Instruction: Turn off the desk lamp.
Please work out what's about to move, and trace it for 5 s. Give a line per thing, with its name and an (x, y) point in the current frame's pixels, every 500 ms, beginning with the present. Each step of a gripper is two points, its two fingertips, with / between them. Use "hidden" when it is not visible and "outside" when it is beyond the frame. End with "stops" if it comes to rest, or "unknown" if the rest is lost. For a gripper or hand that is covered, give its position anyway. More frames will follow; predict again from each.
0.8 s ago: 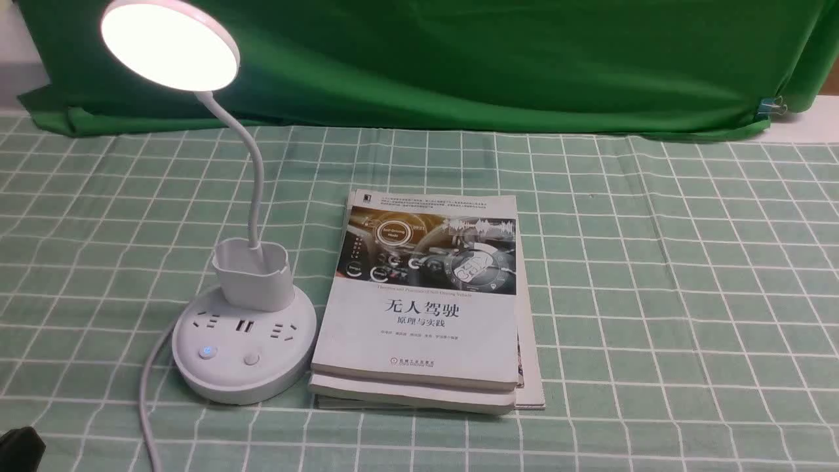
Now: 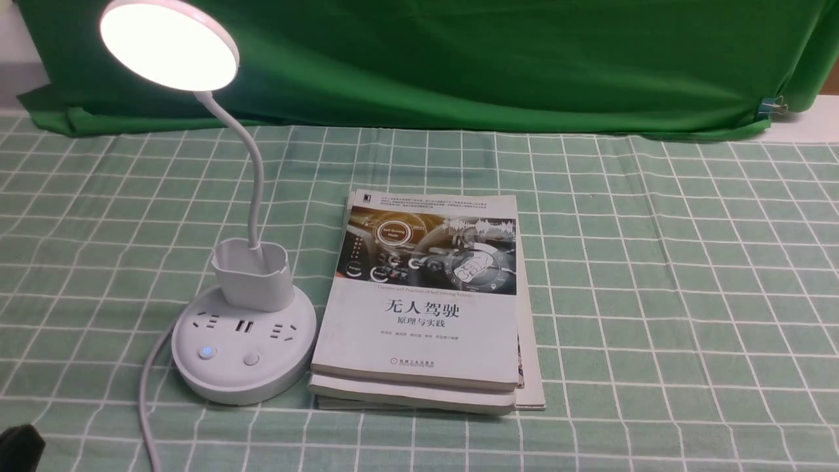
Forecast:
robot's left gripper: (2, 445)/(6, 444) outside (42, 392)/(46, 392) (222, 368)/(225, 369) (252, 347)/(254, 348) (254, 358)/(256, 359) (253, 348)/(256, 348) (253, 363)/(255, 364) (250, 335)/(253, 335) (260, 333)/(263, 333) (158, 358)/(161, 358)

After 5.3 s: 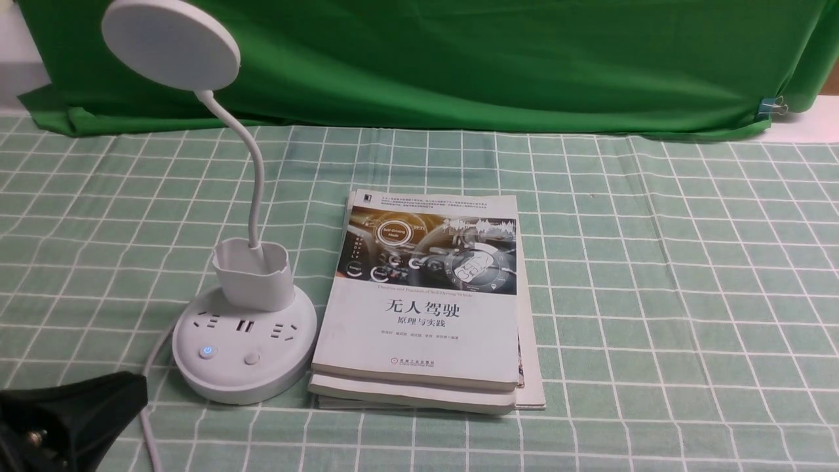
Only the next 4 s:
robot's left gripper: (123, 395)/(126, 396) (124, 400)/(126, 401) (100, 357)/(103, 358) outside outside stops

